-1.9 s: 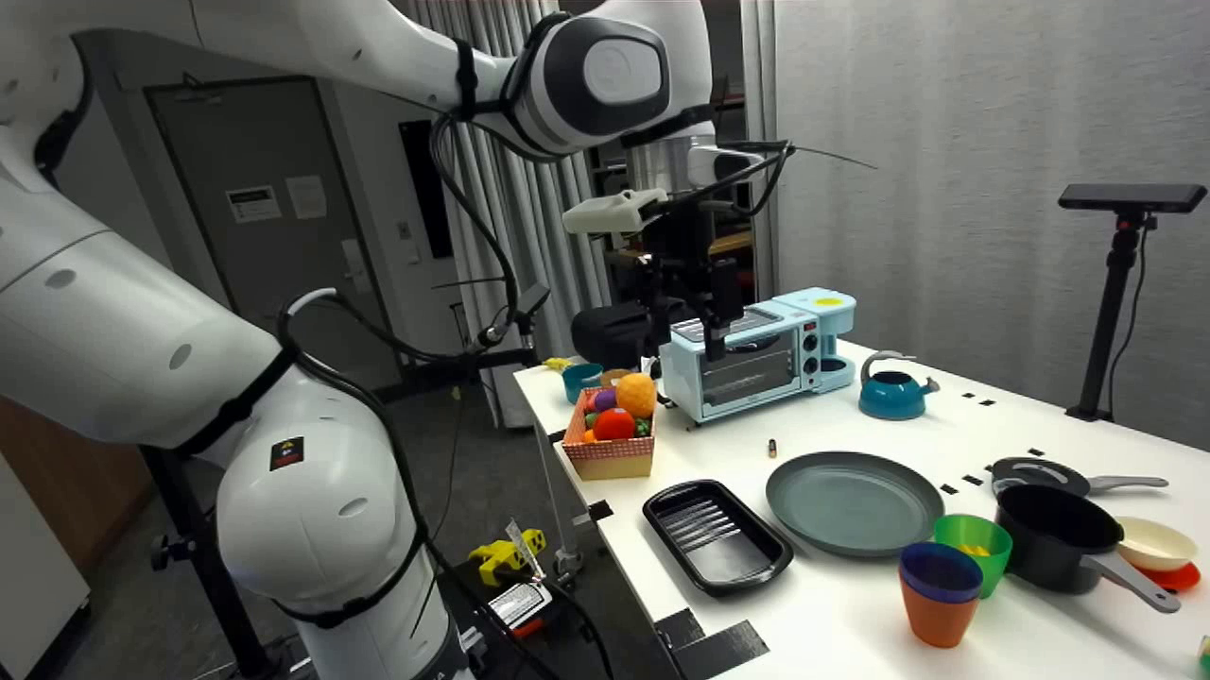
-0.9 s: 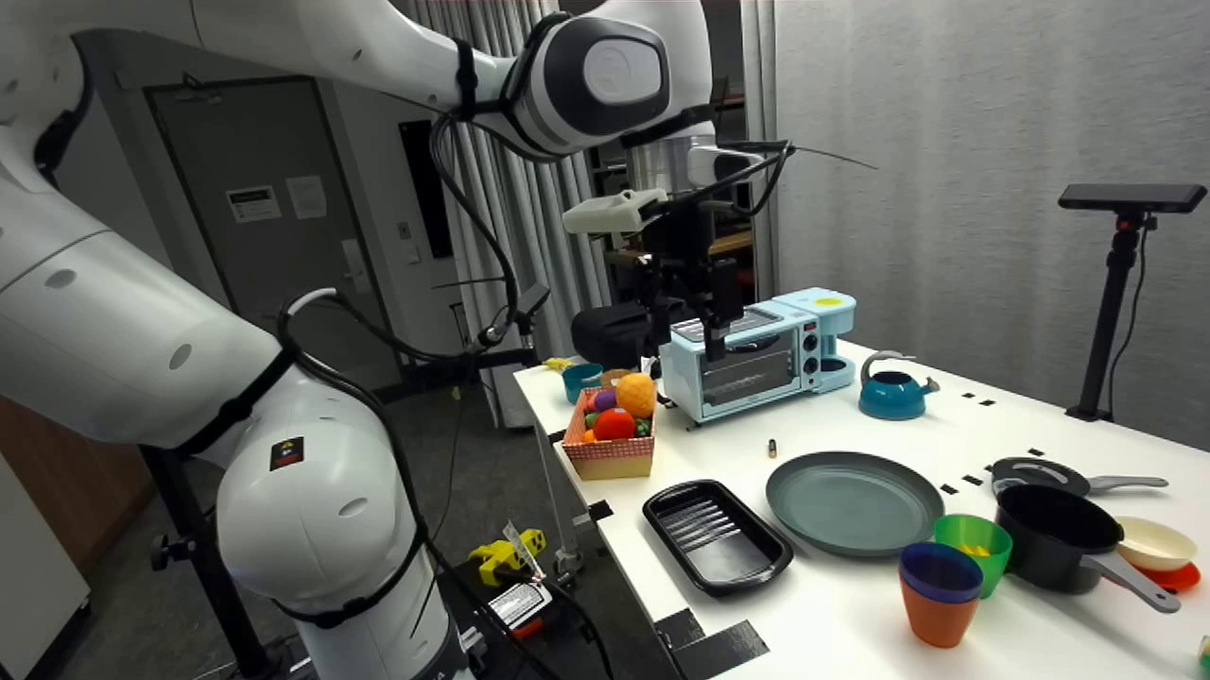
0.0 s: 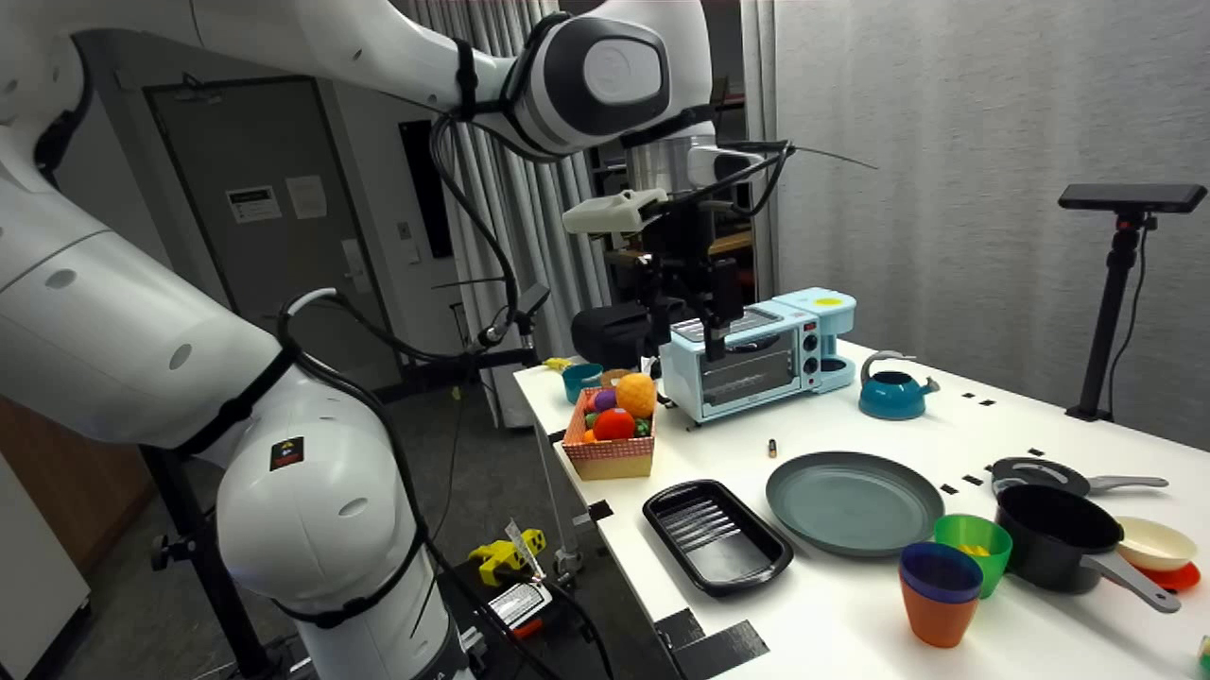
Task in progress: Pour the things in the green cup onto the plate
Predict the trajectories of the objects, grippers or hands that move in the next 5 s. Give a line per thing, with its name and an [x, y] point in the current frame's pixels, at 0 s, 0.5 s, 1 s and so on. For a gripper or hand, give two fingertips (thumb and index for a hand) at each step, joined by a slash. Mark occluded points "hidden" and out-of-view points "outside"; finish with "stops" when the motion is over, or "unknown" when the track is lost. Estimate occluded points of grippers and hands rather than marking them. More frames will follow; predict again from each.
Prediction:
hand (holding the controller) on the left: outside [7, 409]/[34, 415] [27, 404]/[59, 411] [64, 429]/[105, 436] [104, 449]/[147, 458] [84, 437]/[134, 441] [10, 397]/[48, 392] [57, 444]/[100, 442] [105, 490]/[151, 491] [96, 476]/[147, 475] [68, 440]/[123, 436]
hand (holding the phone) on the right: outside outside outside outside [48, 386]/[71, 400] [70, 360]/[92, 376] [88, 373]/[115, 386] [91, 364]/[124, 377] [95, 355]/[134, 369] stops
gripper: [718, 358]/[668, 344] [718, 358]/[668, 344] [718, 358]/[668, 344] [721, 357]/[671, 343] [770, 351]/[716, 336] [810, 357]/[753, 341] [809, 357]/[751, 341] [820, 362]/[762, 347] [879, 366]/[815, 351] [941, 401]/[872, 382] [975, 428]/[903, 405]

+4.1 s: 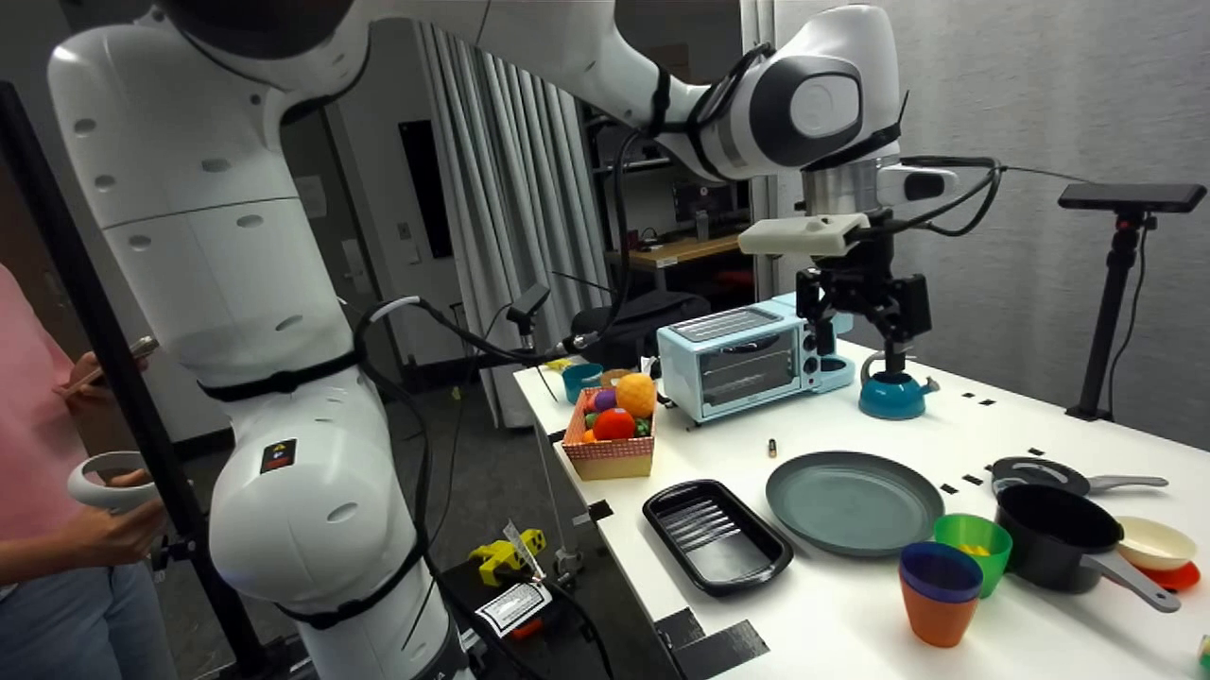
hand (holding the controller) on the left: [117, 502]/[164, 504] [89, 466]/[140, 465] [61, 430]/[116, 425] [53, 425]/[111, 417] [89, 480]/[144, 471] [104, 508]/[160, 501] [106, 516]/[164, 511] [104, 521]/[164, 515] [100, 527]/[159, 521] [96, 528]/[153, 522] [94, 488]/[148, 483]
hand (holding the phone) on the right: [96, 353]/[136, 366] [99, 354]/[138, 366] [102, 355]/[140, 365] [104, 356]/[143, 366] [102, 358]/[147, 371] [105, 361]/[151, 373] stops
gripper: [897, 371]/[832, 355] [955, 415]/[884, 394] [976, 426]/[903, 404] [975, 436]/[904, 412] [981, 467]/[912, 440] [1016, 500]/[947, 466] [1030, 531]/[960, 493] [1018, 546]/[951, 508] [1006, 557]/[940, 518] [1000, 566]/[935, 526] [996, 562]/[945, 531]

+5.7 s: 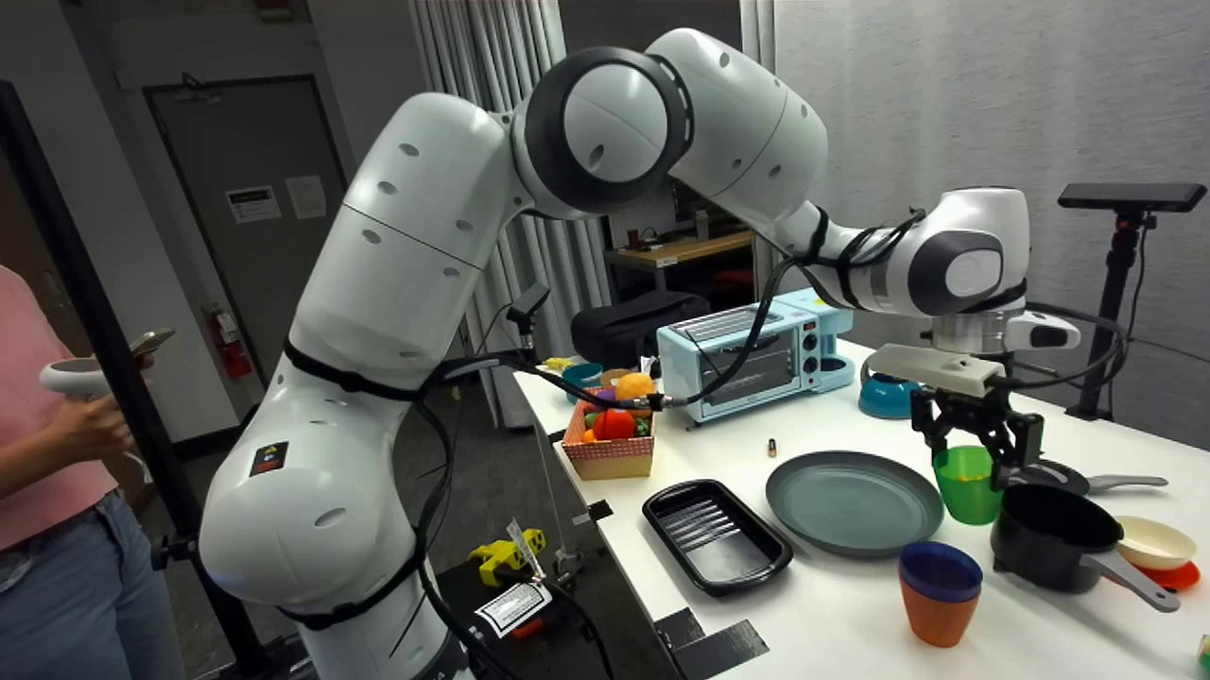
green plastic cup: [970, 484] [924, 437] [872, 412] [840, 392] [863, 393] [891, 396] [894, 398] [892, 400] [879, 391] [874, 371] [869, 351]
yellow toy fry: [972, 482] [926, 441] [873, 417] [841, 398] [865, 397] [893, 398] [892, 401] [884, 404] [875, 397] hidden hidden
hand (holding the controller) on the left: [93, 391]/[140, 387] [156, 366]/[197, 362] [176, 355]/[221, 348] [163, 352]/[202, 337] [104, 364]/[138, 351] [41, 377]/[72, 367] [17, 374]/[41, 365] [4, 368]/[21, 359] [2, 370]/[19, 365] [5, 367]/[27, 365] [9, 365]/[36, 365]
hand (holding the phone) on the right: [113, 348]/[151, 359] [99, 349]/[148, 359] [95, 349]/[140, 363] [89, 346]/[129, 364] [80, 359]/[119, 376] [70, 373]/[108, 389] [59, 391]/[99, 403] [49, 408]/[91, 418] stops
gripper: [999, 491]/[944, 469] [954, 434]/[903, 425] [897, 410]/[852, 405] [862, 392]/[822, 385] [872, 379]/[832, 372] [914, 395]/[869, 388] [920, 407]/[873, 400] [904, 406]/[858, 399] [898, 389]/[853, 382] [892, 370]/[848, 363] [884, 353]/[841, 347]

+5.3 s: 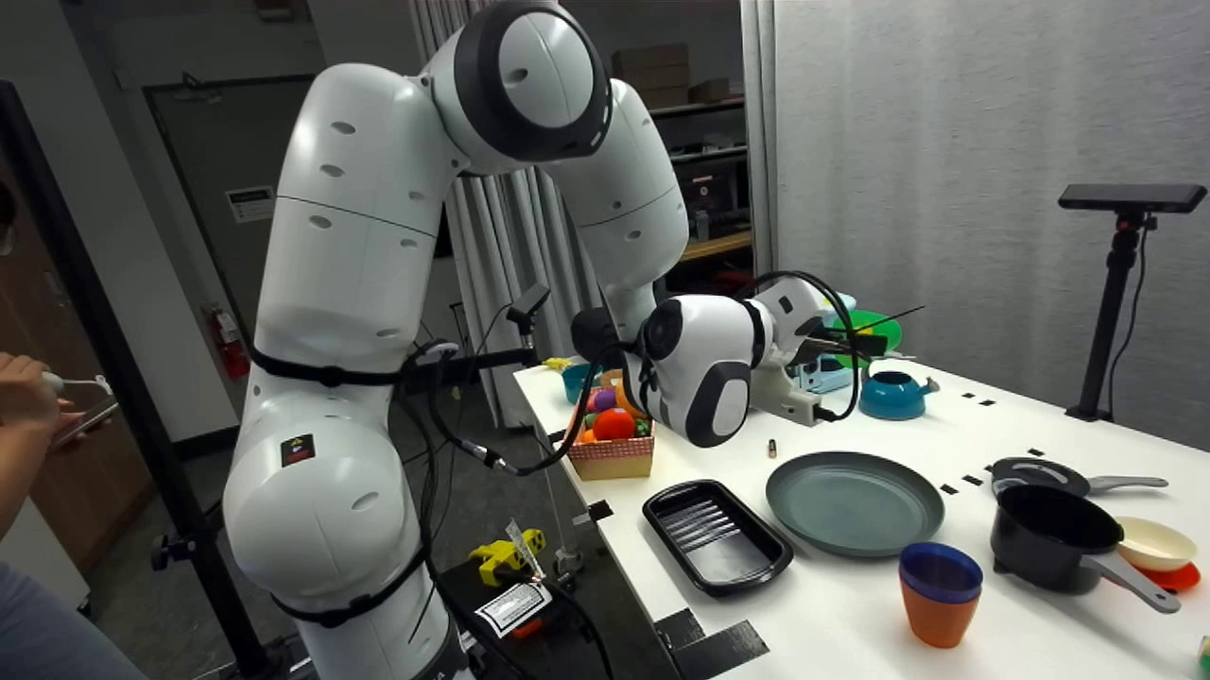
green plastic cup: [866, 338] [874, 324] [882, 309] [892, 290] [899, 269] [901, 243] [899, 244] [890, 280] [879, 339] [878, 387] [872, 436]
yellow toy fry: hidden hidden [860, 358] [814, 495] stops
yellow toy fry: hidden hidden hidden hidden hidden [879, 287] [822, 499] [790, 506] stops
yellow toy fry: hidden hidden hidden hidden hidden [889, 274] [847, 478] [823, 483] [809, 480] stops
yellow toy fry: hidden hidden hidden hidden hidden [885, 281] [873, 489] stops
hand (holding the controller) on the left: [11, 363]/[42, 365] [23, 361]/[58, 364] [32, 359]/[71, 363] [27, 359]/[68, 363] [17, 361]/[58, 363] [11, 364]/[52, 366] [13, 362]/[55, 364] [27, 334]/[62, 329] [48, 282]/[78, 270] [75, 231]/[112, 222] [92, 197]/[136, 191]
hand (holding the phone) on the right: [45, 400]/[83, 416] [48, 402]/[89, 418] [51, 404]/[95, 420] [53, 406]/[98, 421] [53, 406]/[98, 420] [53, 405]/[98, 418] [55, 403]/[100, 417] [72, 393]/[114, 408] [102, 375]/[141, 389] [132, 357]/[172, 368] [149, 348]/[192, 356]
gripper: [879, 342]/[837, 337] [886, 328]/[845, 323] [893, 313]/[852, 312] [905, 291]/[864, 292] [913, 271]/[872, 273] [914, 242]/[875, 247] [912, 242]/[874, 249] [906, 262]/[870, 267] [876, 351]/[842, 349] [880, 396]/[845, 392] [882, 434]/[846, 432]

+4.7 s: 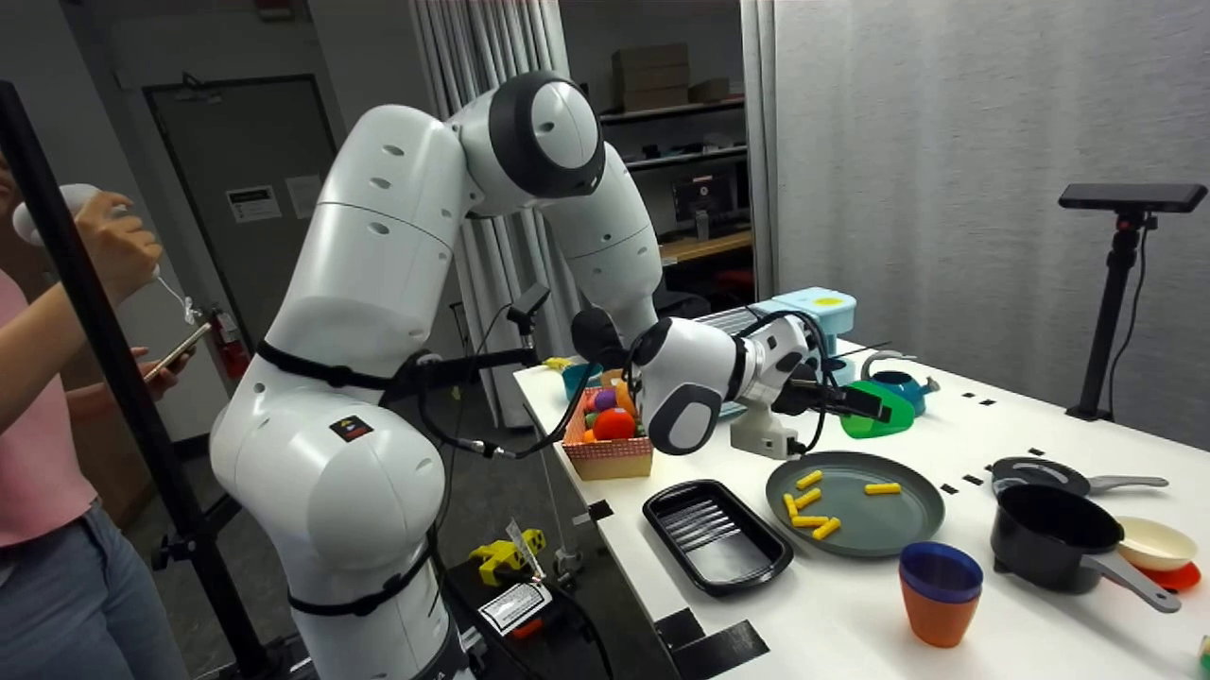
green plastic cup: [877, 410] [869, 455] [858, 485] [848, 505] [838, 525] [832, 535] [834, 527] [836, 525] [845, 536] [847, 521] [848, 495]
grey round plate: [855, 502] [855, 502] [855, 502] [860, 510] [866, 518] [870, 523] [870, 523] [870, 523] [871, 525] [881, 535] [881, 535]
yellow toy fry: [807, 499] [807, 499] [807, 499] [812, 506] [816, 514] [819, 519] stops
yellow toy fry: [809, 521] [809, 521] [809, 521] [810, 528] [811, 534] [811, 538] [811, 538] [811, 538] [812, 539] stops
yellow toy fry: [826, 529] [826, 529] [826, 529] [826, 537] [826, 544] [826, 550] stops
yellow toy fry: [790, 506] [790, 506] [790, 506] hidden hidden hidden [800, 525] stops
yellow toy fry: [881, 489] [881, 489] [881, 489] [889, 498] [897, 506] [902, 512] [902, 512] [902, 512] [903, 513] [915, 521] [915, 521]
hand (holding the controller) on the left: [87, 208]/[129, 200] [97, 188]/[143, 182] [108, 174]/[164, 164] [132, 169]/[188, 161] [156, 164]/[211, 157] [172, 156]/[226, 150] [171, 134]/[224, 127] [168, 87]/[224, 84] [176, 57]/[236, 64] [173, 62]/[231, 65] [158, 81]/[214, 83]
hand (holding the phone) on the right: [146, 349]/[187, 359] [151, 348]/[195, 355] [155, 348]/[199, 357] [159, 348]/[201, 358] [164, 349]/[203, 360] stops
gripper: [884, 413]/[848, 410] [880, 452]/[842, 450] [870, 478]/[831, 478] [853, 510]/[812, 508] [849, 532]/[806, 530] [851, 531]/[807, 531] [852, 515]/[809, 518] [853, 510]/[809, 514] [864, 533]/[817, 538] [865, 510]/[817, 522] [867, 470]/[821, 493]

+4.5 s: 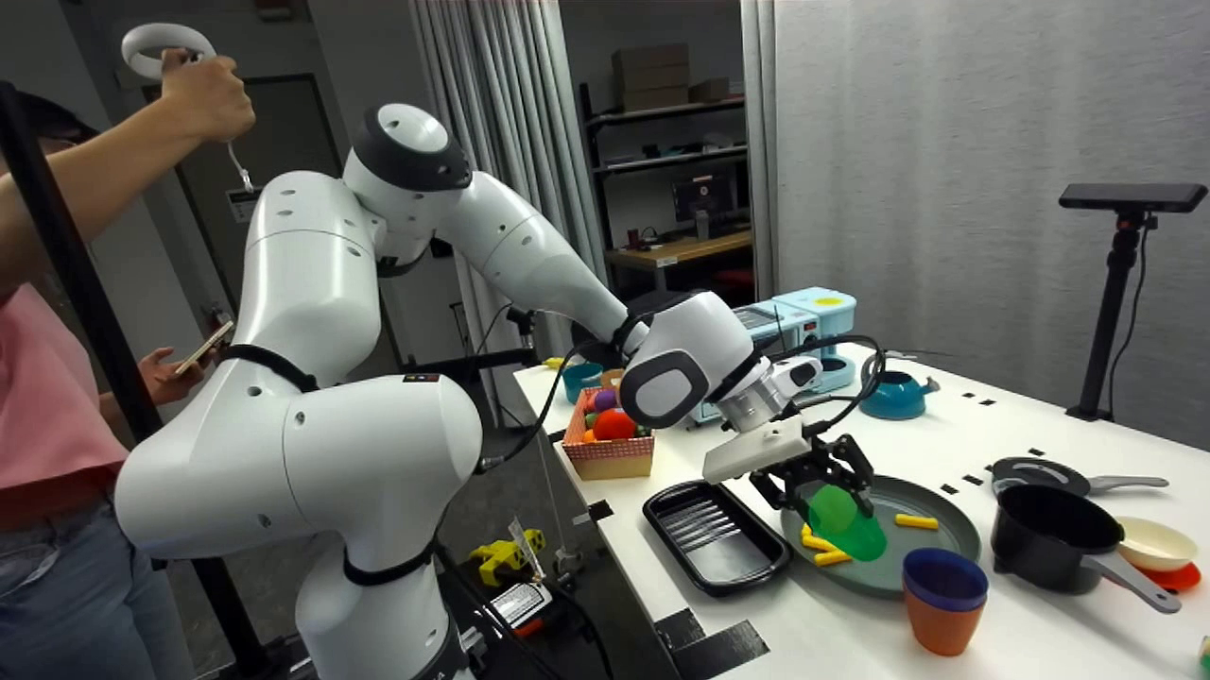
green plastic cup: [847, 523] [848, 497] [845, 474] [821, 473] [843, 476] [806, 474] [789, 466] [844, 363] [874, 313] [893, 304] [886, 319]
hand (holding the controller) on the left: [174, 60]/[233, 64] [159, 80]/[215, 81] [148, 104]/[202, 105] [164, 160]/[216, 167] [178, 174]/[227, 181] [199, 181]/[245, 188] [227, 180]/[271, 189] [241, 230]/[283, 238] [265, 308]/[307, 314] [278, 335]/[318, 341] [260, 334]/[300, 336]
gripper: [866, 513]/[817, 525] [867, 472]/[820, 494] [861, 451]/[820, 482] [838, 452]/[799, 481] [855, 448]/[821, 482] [824, 452]/[786, 480] [805, 461]/[760, 476] [872, 359]/[821, 367] [921, 284]/[863, 291] [918, 299]/[869, 293] [925, 324]/[879, 314]

